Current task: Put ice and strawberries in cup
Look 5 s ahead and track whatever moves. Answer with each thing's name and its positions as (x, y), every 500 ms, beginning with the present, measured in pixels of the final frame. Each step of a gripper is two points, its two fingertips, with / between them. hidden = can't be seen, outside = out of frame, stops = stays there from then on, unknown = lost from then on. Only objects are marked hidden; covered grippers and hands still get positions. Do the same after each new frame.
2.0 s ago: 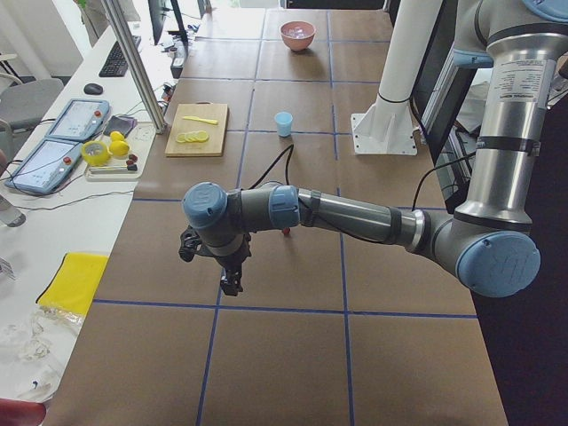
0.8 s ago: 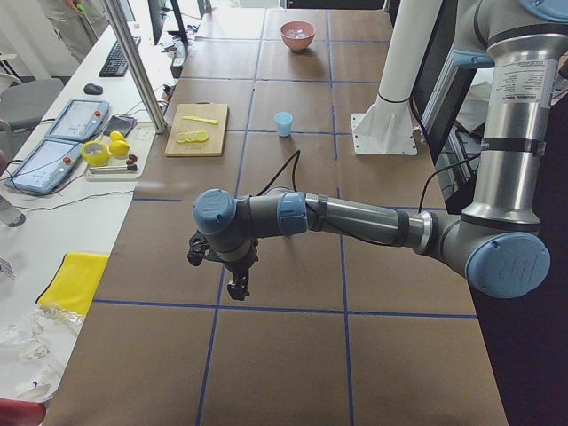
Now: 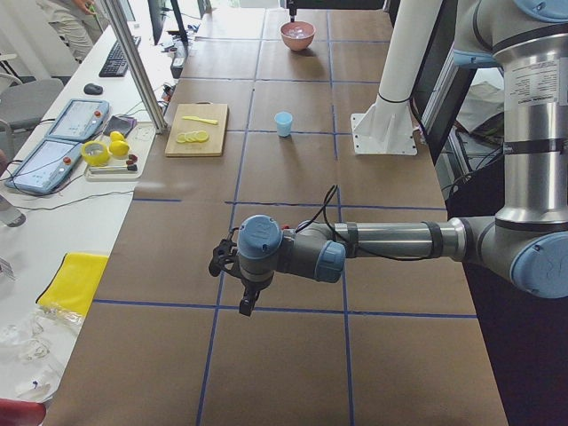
clear ice cube: (298, 34) (298, 34) (298, 34) (298, 34) (298, 34) (298, 34) (298, 33) (294, 32) (286, 38) (283, 56) (285, 85)
robot's left gripper: (250, 309)/(262, 278) (249, 305)/(261, 275) (251, 301)/(262, 271) (251, 300)/(262, 269) (251, 296)/(263, 266) (251, 295)/(262, 265) (251, 295)/(263, 265) (251, 295)/(262, 265) (241, 285)/(252, 255) (231, 267)/(241, 238) (242, 260)/(252, 233)
robot's right gripper: (291, 22)/(293, 15) (294, 30)/(299, 24) (297, 33)/(303, 27) (298, 35)/(304, 29) (297, 35)/(303, 30) (298, 35)/(301, 32) (298, 34)/(300, 32) (294, 23)/(295, 22) (281, 34)/(283, 33) (279, 59)/(281, 58) (280, 91)/(283, 90)

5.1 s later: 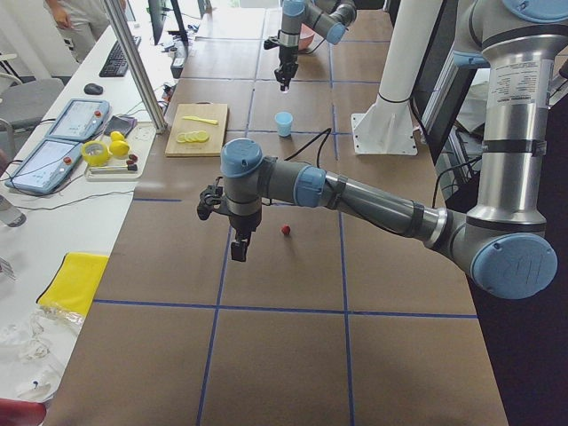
clear ice cube: (285, 91) (281, 106) hidden hidden hidden hidden hidden hidden hidden hidden hidden
robot's right gripper: (280, 96)/(284, 94) (276, 109)/(279, 108) (274, 112)/(280, 108) (269, 102)/(281, 96) (268, 64)/(276, 58) (281, 32)/(285, 25) (295, 24)/(295, 15) (301, 28)/(299, 21) (301, 31)/(299, 24) stops

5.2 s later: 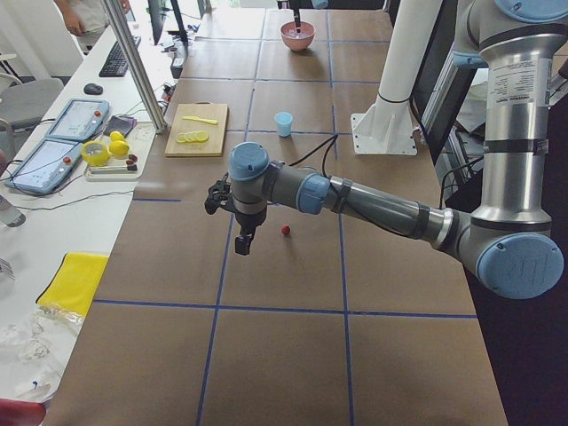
robot's right gripper: (298, 33)/(297, 28) (298, 32)/(297, 29) (296, 29)/(296, 27) (286, 17)/(287, 16) (275, 28)/(277, 27) (274, 69)/(276, 68) (278, 101)/(281, 99) (278, 108)/(281, 106) (275, 111)/(282, 107) (267, 94)/(276, 89) (270, 54)/(277, 48)

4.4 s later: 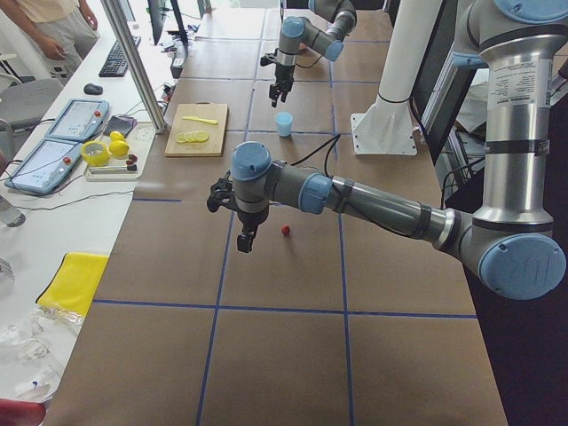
robot's right gripper: (269, 102)/(278, 97) (269, 62)/(276, 57) (280, 32)/(284, 25) (287, 35)/(288, 27) (291, 37)/(291, 30) (292, 37)/(292, 32) (291, 33)/(291, 31) (286, 24)/(287, 22) (279, 47)/(280, 46) (278, 86)/(280, 85) (273, 109)/(275, 108)

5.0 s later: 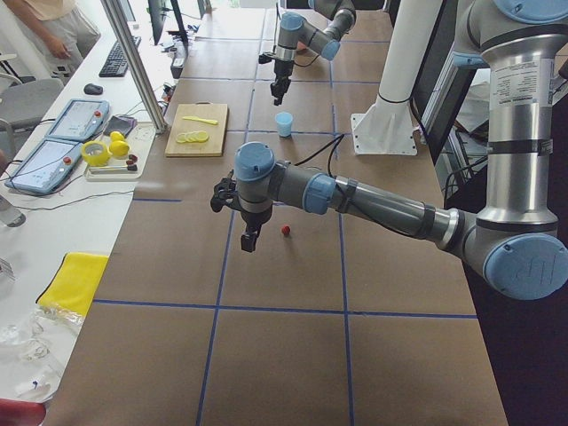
robot's left gripper: (252, 249)/(263, 222) (252, 246)/(263, 219) (252, 245)/(263, 218) (259, 235)/(264, 211) (272, 232)/(274, 212) (279, 238)/(281, 219) (282, 240)/(284, 222) (286, 231)/(286, 224) (284, 184)/(284, 178) (279, 132)/(279, 125) (281, 116)/(281, 110)
robot's right gripper: (273, 108)/(275, 107) (275, 114)/(278, 113) (276, 115)/(282, 111) (265, 87)/(274, 83) (262, 49)/(270, 46) (263, 46)/(271, 42) (263, 46)/(270, 42) (262, 45)/(270, 41) (261, 33)/(269, 30) (266, 27)/(272, 23) (267, 26)/(273, 23)

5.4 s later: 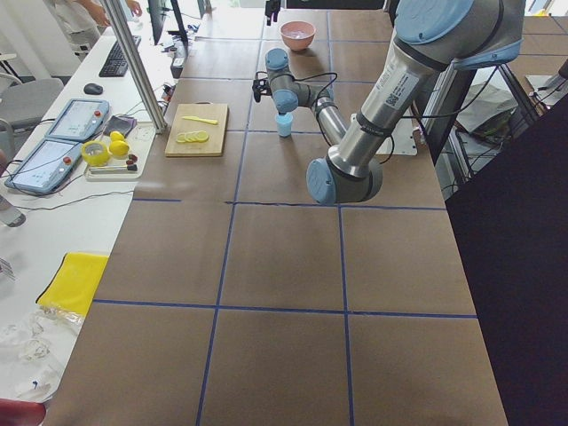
robot's left gripper: (282, 116)/(282, 110) (279, 119)/(279, 105) (265, 123)/(265, 106) (233, 172)/(239, 153) (209, 242)/(221, 220) (217, 274)/(228, 249) (229, 286)/(240, 259) (243, 286)/(253, 256) (248, 278)/(255, 248) (248, 274)/(256, 243) (248, 273)/(256, 243)
robot's right gripper: (267, 26)/(273, 22) (268, 25)/(274, 22) (267, 20)/(272, 17) (269, 7)/(272, 1) outside outside outside outside outside stops

